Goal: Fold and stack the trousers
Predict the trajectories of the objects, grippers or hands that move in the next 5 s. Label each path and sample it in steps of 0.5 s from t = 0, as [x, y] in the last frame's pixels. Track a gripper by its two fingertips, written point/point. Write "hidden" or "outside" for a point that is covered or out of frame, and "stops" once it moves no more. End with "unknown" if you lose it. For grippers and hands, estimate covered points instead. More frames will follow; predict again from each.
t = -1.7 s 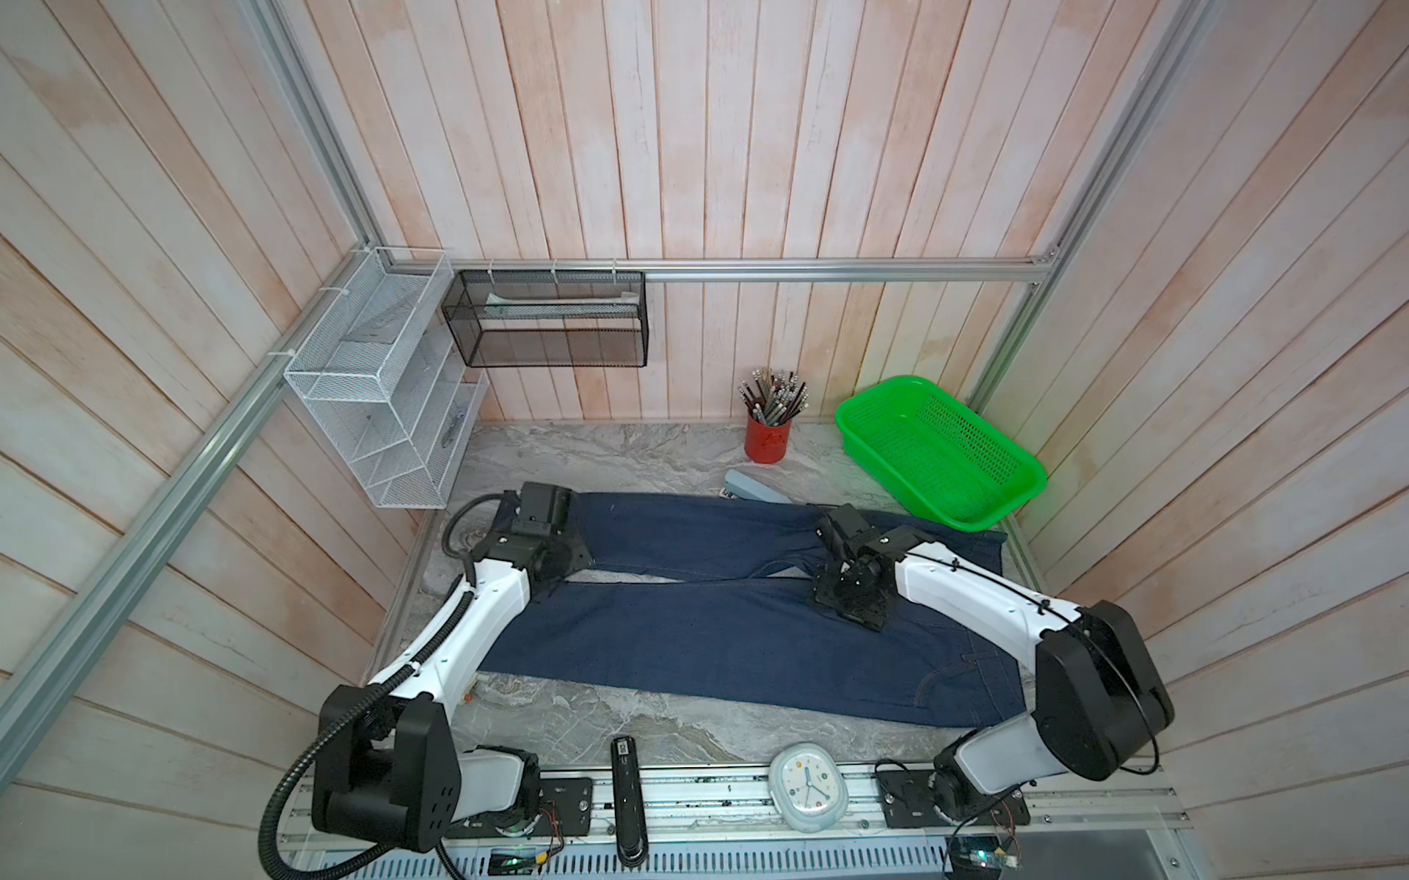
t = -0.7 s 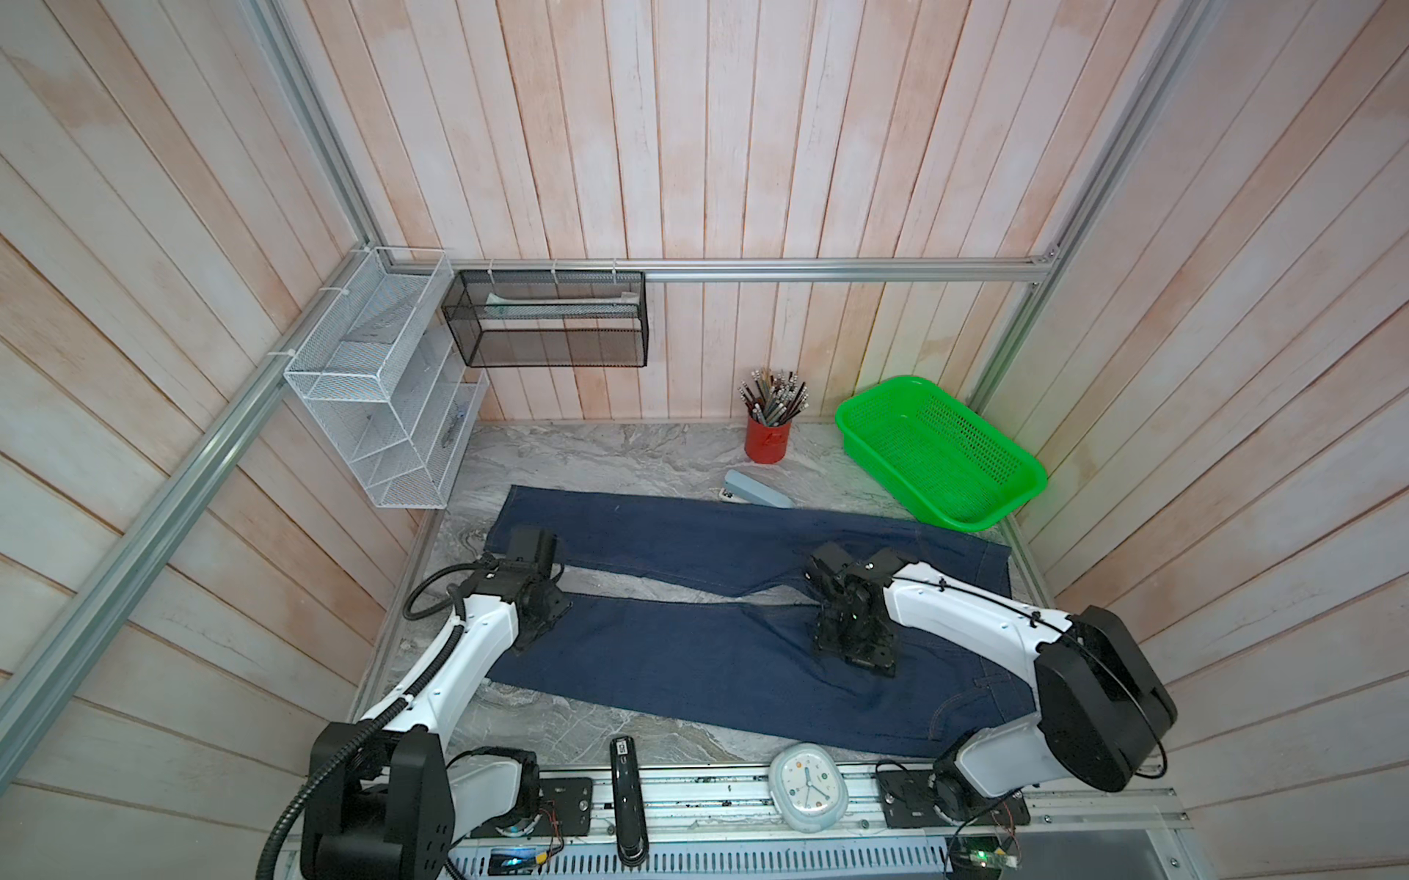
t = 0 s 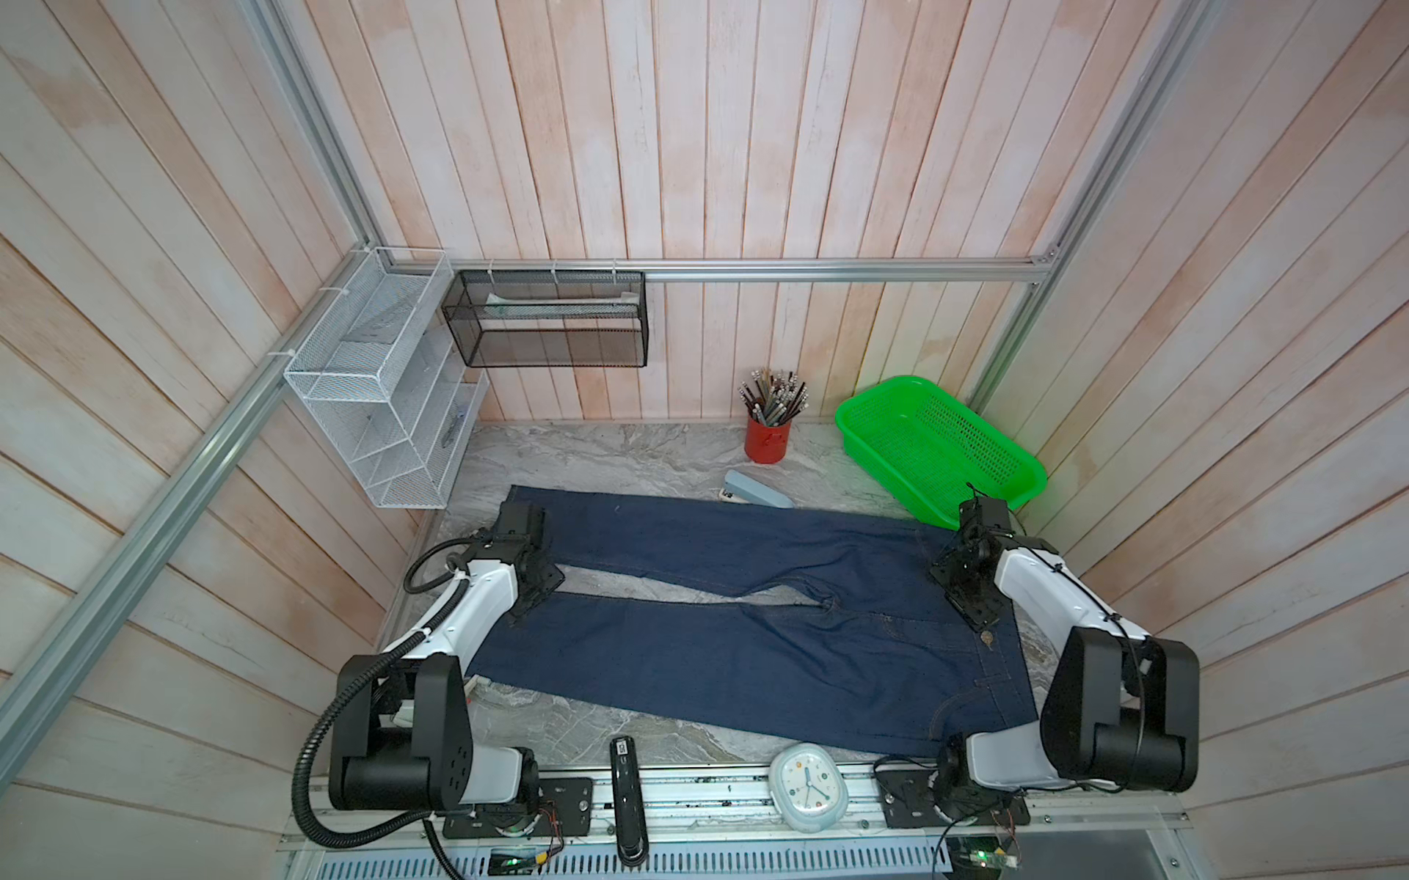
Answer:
robot's left gripper: [516, 607]/[545, 581] [497, 522]/[533, 498] [511, 481]/[546, 467] [505, 488]/[537, 477] [494, 483]/[521, 472] [504, 487]/[524, 480] [509, 489]/[517, 486] [517, 488]/[517, 488] [507, 456]/[507, 455] [505, 456]/[505, 456] [501, 441]/[502, 441]
robot's right gripper: [937, 583]/[967, 616] [965, 529]/[991, 563] [937, 517]/[963, 547] [927, 516]/[953, 545] [925, 514]/[950, 543] [924, 514]/[950, 543] [925, 512]/[950, 540] [928, 507]/[953, 536] [977, 503]/[1002, 540] [978, 539]/[997, 569] [992, 556]/[1008, 580]

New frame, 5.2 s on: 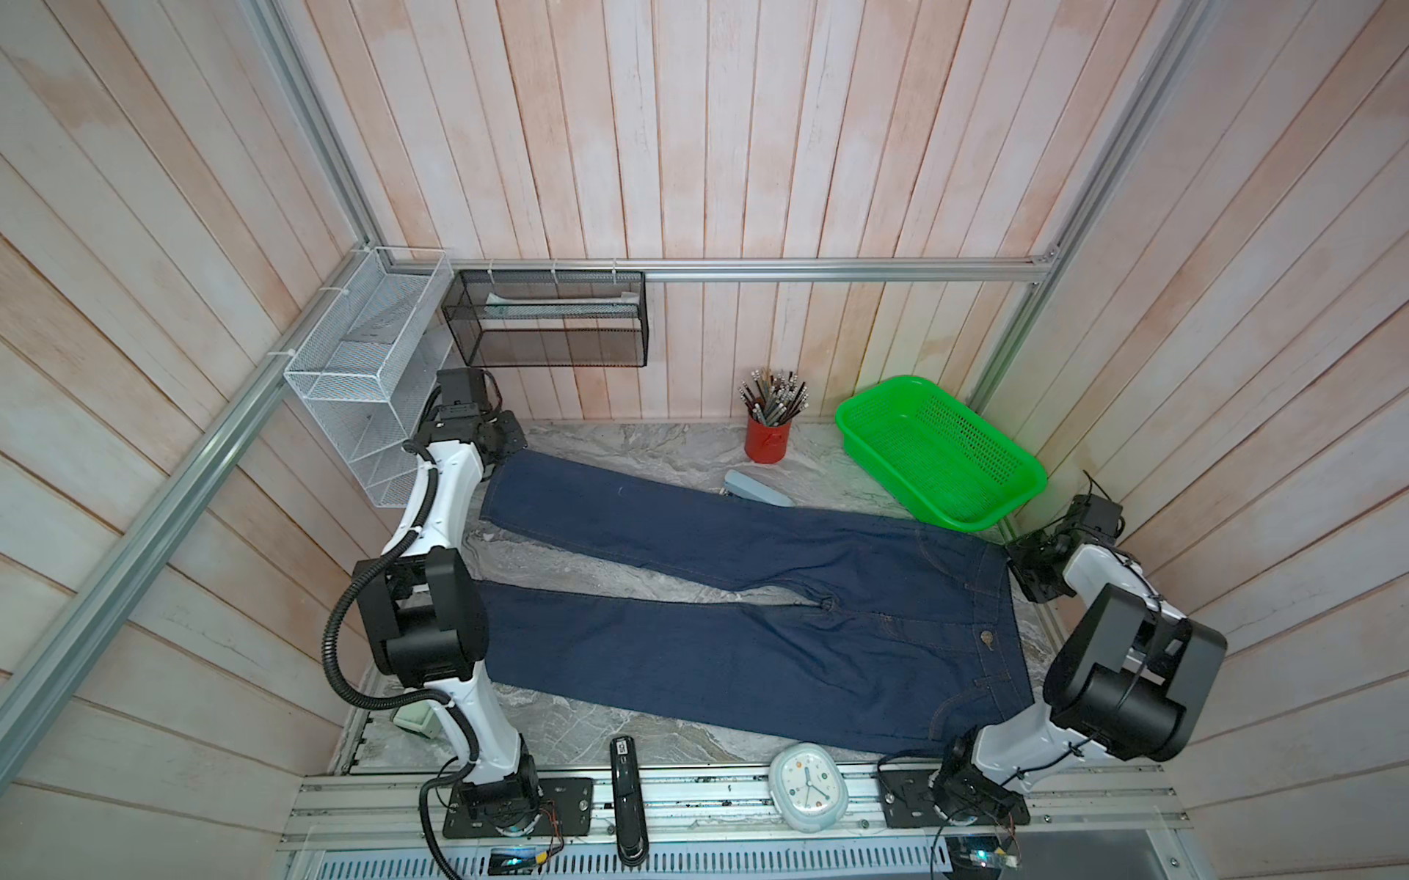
dark blue denim trousers: [768, 614] [768, 614] [768, 614] [768, 614] [768, 614] [768, 614] [768, 608] [760, 613] [754, 621] [748, 629] [746, 644]
robot's left gripper: [503, 440]/[504, 440] [506, 437]/[506, 437] [506, 436]/[506, 436] [506, 436]/[506, 435] [505, 435]/[506, 434] [505, 434]/[505, 433] [493, 428]/[494, 428] [447, 446]/[448, 446] [435, 481]/[435, 481] [405, 509]/[405, 509] [405, 539]/[405, 539]
robot's right gripper: [1004, 553]/[1019, 578] [1007, 548]/[1015, 566] [995, 544]/[1001, 561] [1009, 538]/[1017, 559] [999, 541]/[1006, 560] [994, 541]/[994, 541] [1023, 515]/[1023, 515] [1032, 549]/[1032, 549] [1031, 571]/[1031, 571] [1055, 572]/[1055, 572] [1076, 623]/[1076, 623]

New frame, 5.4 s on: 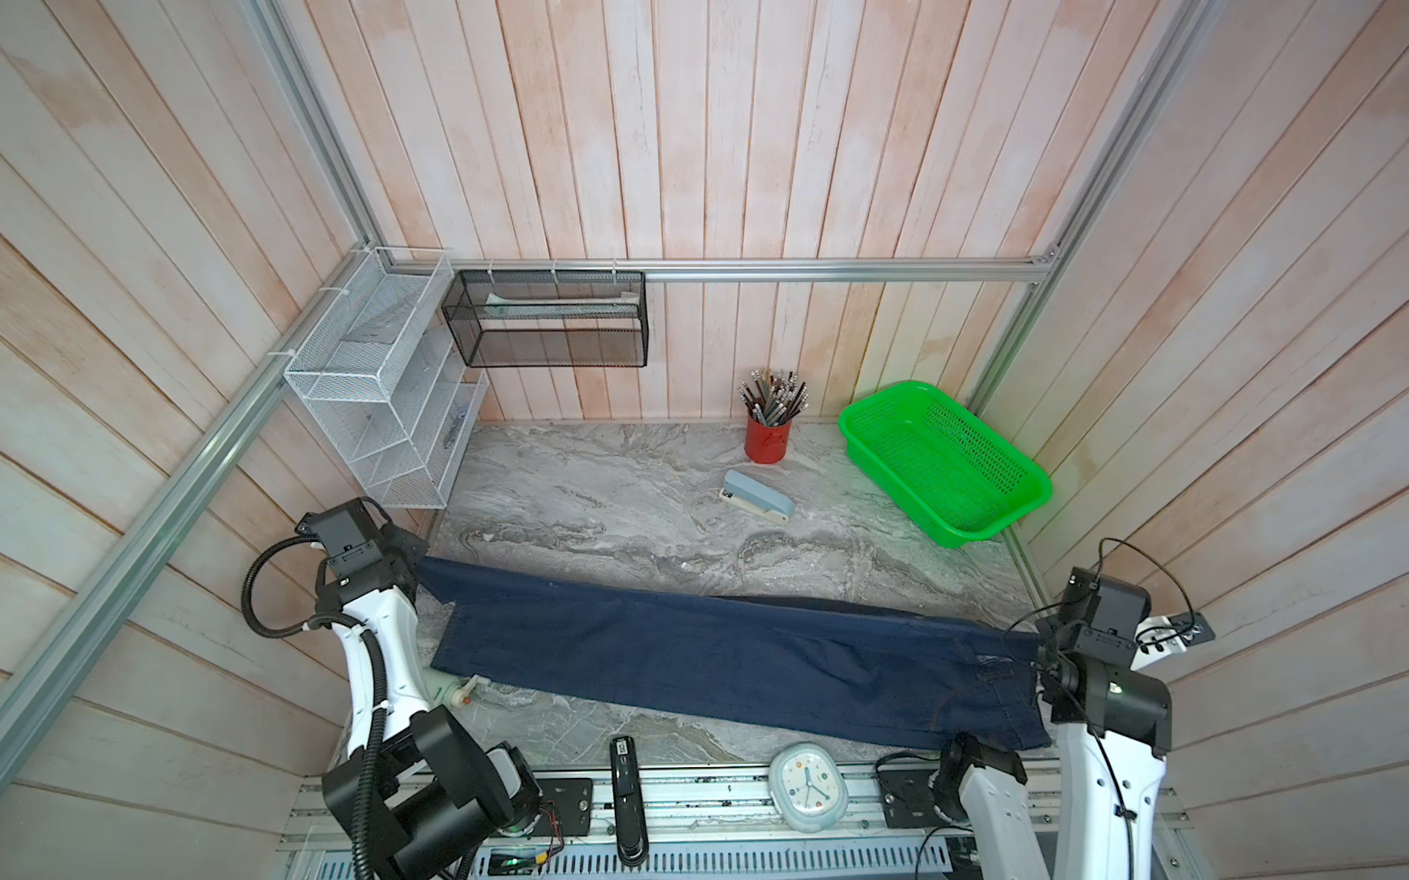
dark blue denim trousers: [746, 656] [746, 654] [746, 651] [754, 655] [755, 656] [761, 658] [762, 658] [762, 658] [762, 658] [762, 637] [762, 627]
robot's left gripper: [395, 554]/[395, 553] [400, 553]/[400, 553] [402, 547]/[403, 547] [405, 561]/[405, 560] [402, 579]/[403, 579] [394, 578]/[398, 572] [389, 578]/[398, 565] [474, 520]/[487, 506] [526, 537]/[539, 522] [478, 522]/[491, 504] [475, 536]/[492, 516]
robot's right gripper: [1096, 646]/[1096, 646] [1068, 657]/[1068, 657] [1065, 660]/[1065, 660] [1057, 657]/[1057, 657] [1056, 658]/[1056, 658] [1061, 655]/[1061, 655] [1056, 639]/[1078, 669] [999, 615]/[1011, 642] [928, 659]/[930, 664] [926, 607]/[927, 611] [926, 533]/[935, 548]

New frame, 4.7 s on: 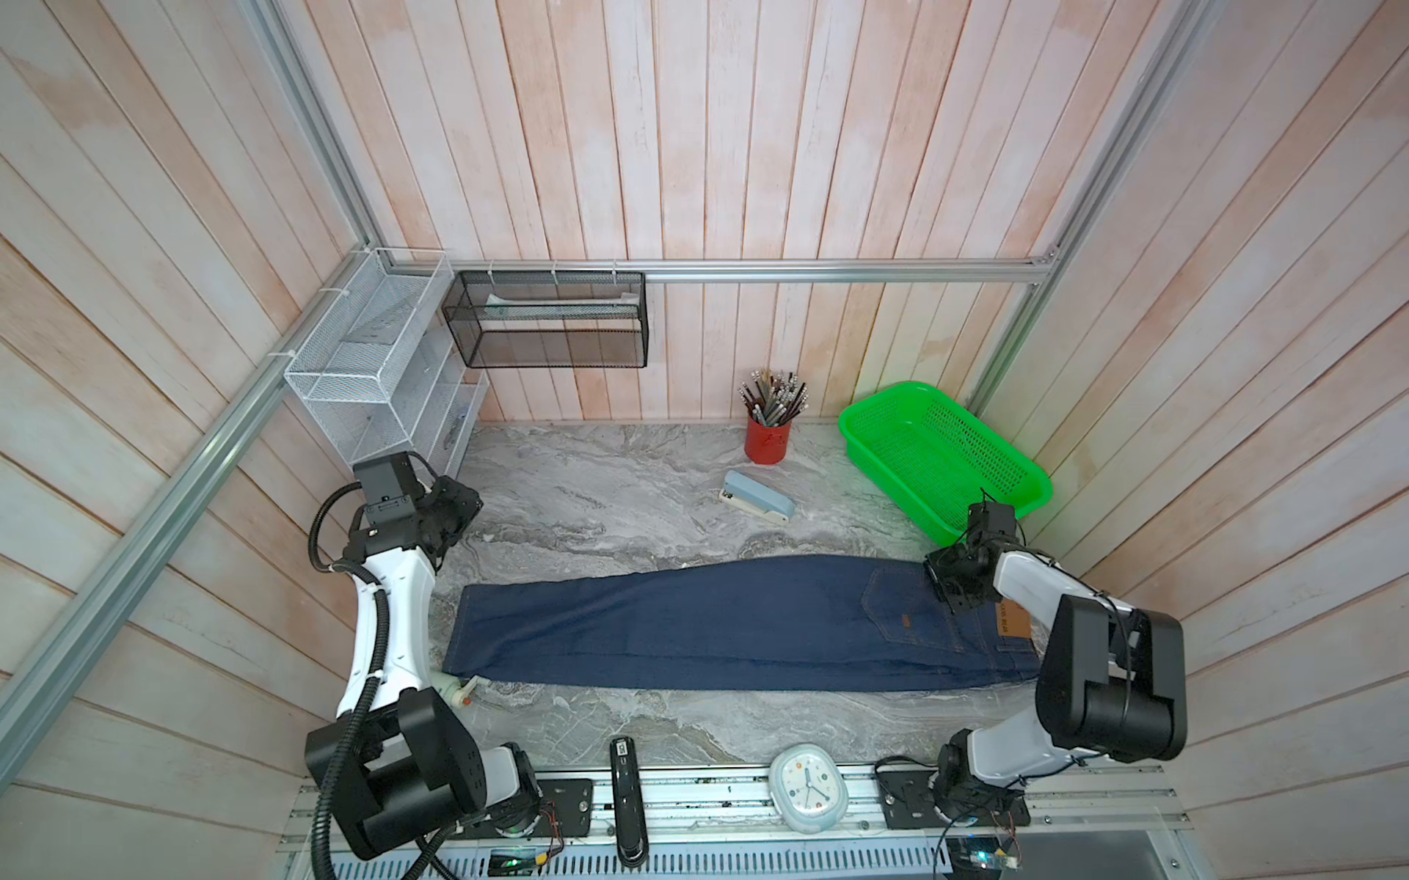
dark blue denim trousers: [762, 627] [762, 627] [762, 620] [765, 605] [771, 603] [771, 603] [771, 603] [762, 600] stops
robot's left gripper: [464, 510]/[477, 493] [483, 561]/[502, 540] [494, 590]/[515, 573] [465, 594]/[491, 576] [479, 583]/[502, 567] [490, 582]/[510, 569] [485, 584]/[503, 574] [498, 577]/[500, 576] [480, 545]/[481, 545] [469, 557]/[493, 543] [523, 620]/[538, 596]
robot's right gripper: [929, 579]/[932, 585] [888, 524]/[898, 538] [816, 598]/[826, 606] [836, 577]/[844, 586] [839, 576]/[848, 586] [838, 576]/[848, 585] [838, 574]/[847, 584] [838, 574]/[847, 583] [837, 572]/[845, 581] [840, 577]/[857, 592] [867, 624]/[883, 646]

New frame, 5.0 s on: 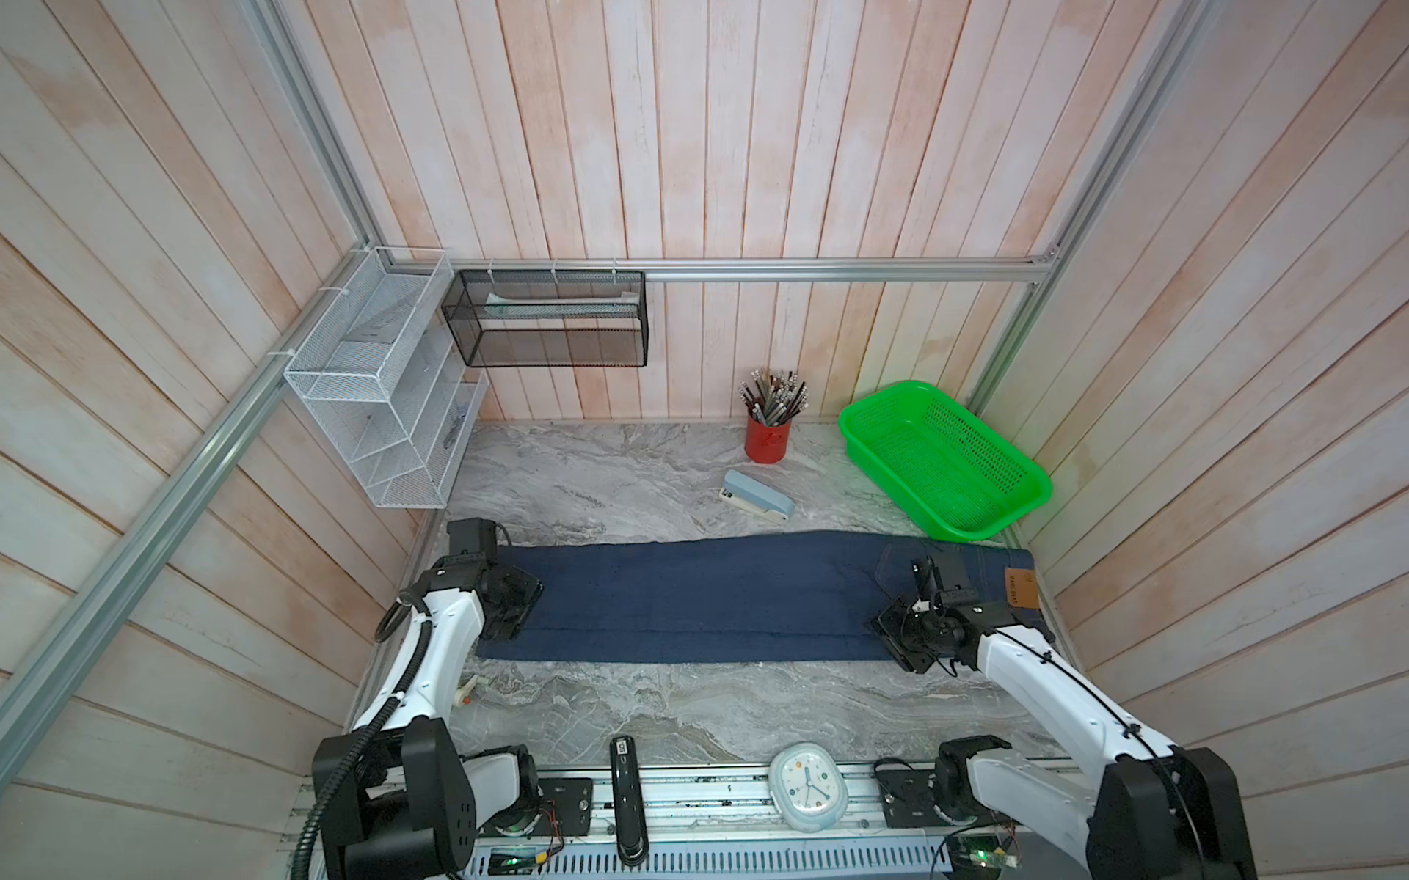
robot's left gripper: [523, 620]/[538, 596] [503, 642]/[511, 614] [506, 629]/[510, 611] [508, 616]/[508, 615] [505, 600]/[505, 600] [503, 593]/[503, 593] [493, 593]/[493, 592] [496, 611]/[496, 610] [487, 562]/[488, 561] [502, 633]/[502, 632] [488, 589]/[488, 588]
robot's right gripper: [867, 624]/[883, 646] [893, 620]/[907, 643] [892, 622]/[905, 643] [891, 618]/[904, 639] [896, 614]/[907, 637] [897, 617]/[900, 623] [907, 612]/[907, 612] [911, 626]/[911, 626] [918, 579]/[918, 579] [910, 641]/[910, 641] [917, 607]/[917, 607]

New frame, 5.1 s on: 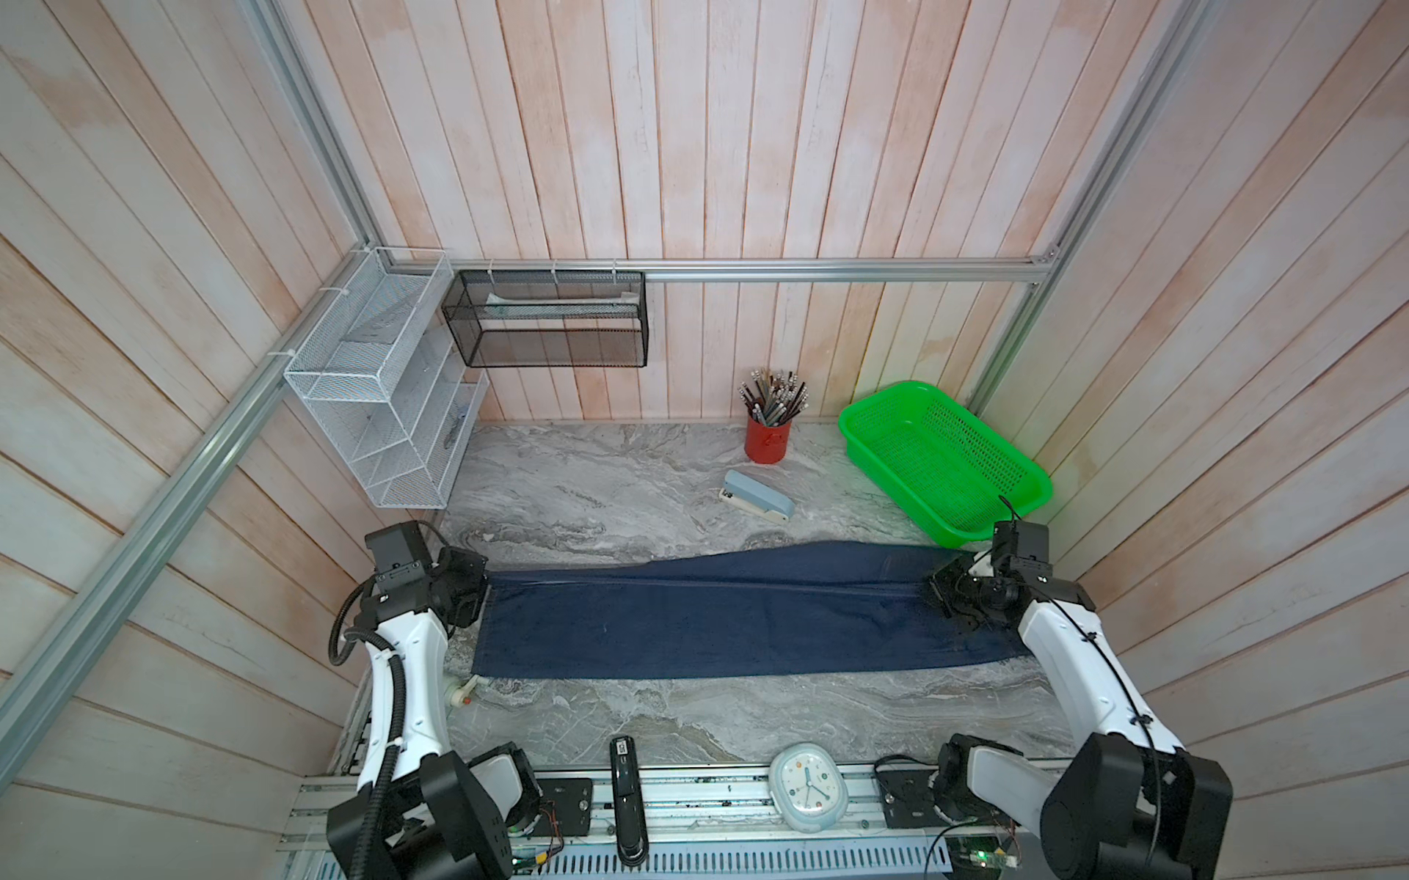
robot's left gripper: [484, 575]/[485, 574] [504, 646]/[504, 645] [499, 634]/[499, 634] [479, 648]/[489, 613] [479, 628]/[492, 586] [491, 636]/[504, 596] [480, 606]/[499, 571] [478, 608]/[513, 581] [475, 615]/[510, 592] [493, 608]/[522, 590] [496, 609]/[521, 595]
robot's right gripper: [920, 591]/[920, 591] [915, 651]/[915, 651] [917, 646]/[917, 646] [922, 634]/[944, 665] [983, 589]/[1001, 621] [986, 607]/[991, 626] [972, 588]/[979, 607] [933, 572]/[943, 589] [920, 548]/[933, 563] [895, 543]/[910, 557] [843, 563]/[859, 573]

